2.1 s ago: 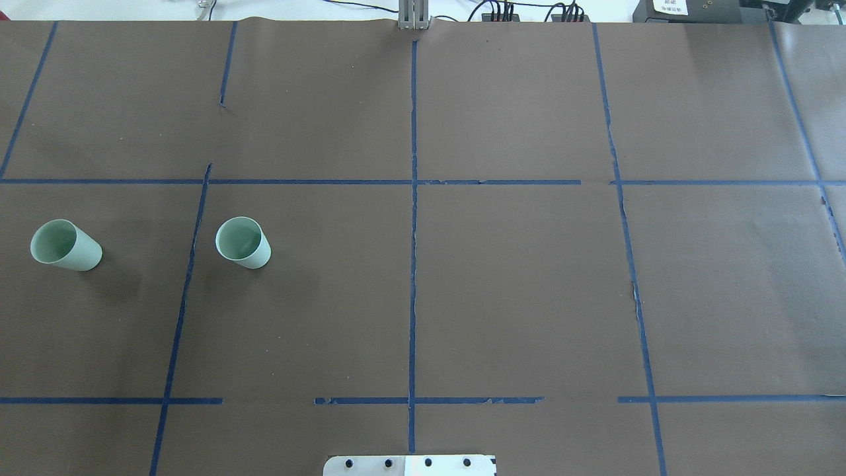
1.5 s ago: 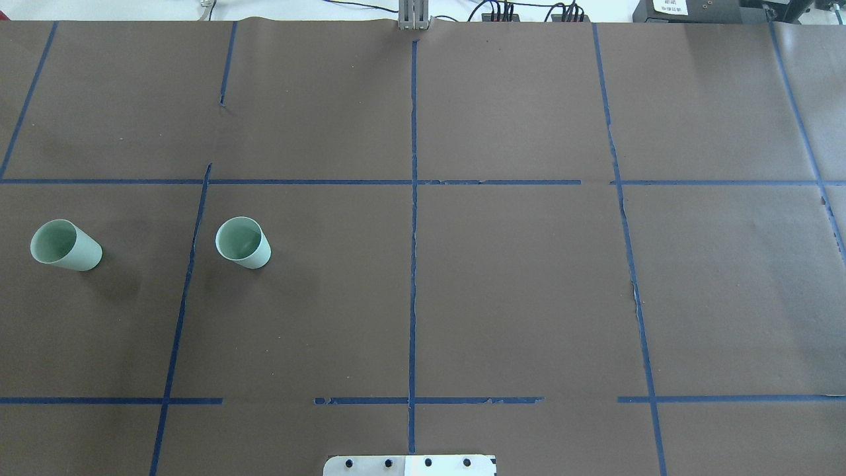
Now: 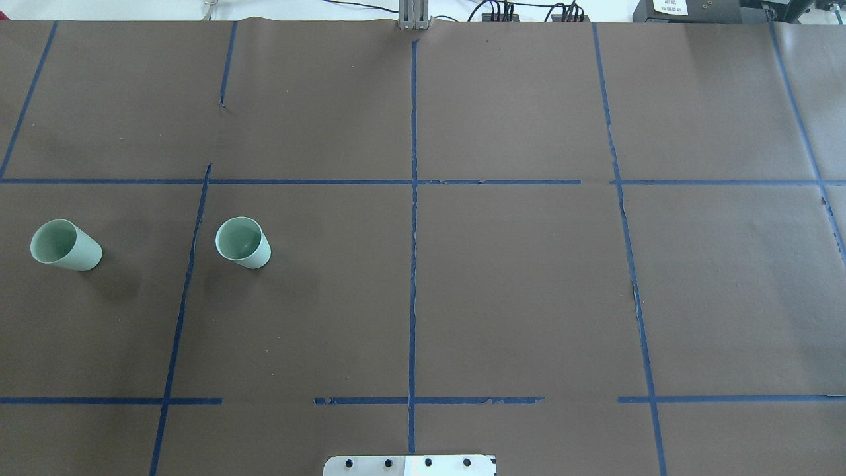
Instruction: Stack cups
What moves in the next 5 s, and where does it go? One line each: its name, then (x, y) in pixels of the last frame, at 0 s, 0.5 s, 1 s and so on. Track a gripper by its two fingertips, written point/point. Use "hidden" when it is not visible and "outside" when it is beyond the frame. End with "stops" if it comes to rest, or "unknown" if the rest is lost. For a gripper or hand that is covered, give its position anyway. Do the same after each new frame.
mint green cup: (66, 246) (66, 246) (66, 246) (66, 246) (66, 246) (66, 246) (66, 246) (67, 245) (75, 238) (132, 225) (188, 212)
robot's left gripper: outside outside outside outside outside/(22, 231) outside/(38, 243) outside/(43, 243) (17, 249)/(58, 246) (49, 241)/(52, 241) (71, 212)/(73, 211) (175, 217)/(177, 217)

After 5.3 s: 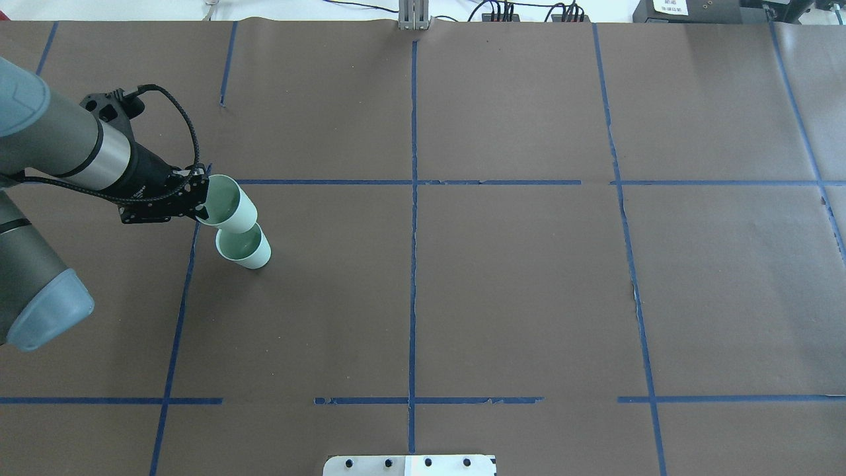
mint green cup: (226, 204) (229, 210) (229, 219) (236, 233) (239, 239) stops
robot's left gripper: (202, 215)/(204, 214) (208, 223)/(209, 222) (204, 230)/(206, 229) (205, 234)/(207, 233) (189, 238)/(218, 225) (70, 182)/(117, 177) outside outside outside outside outside

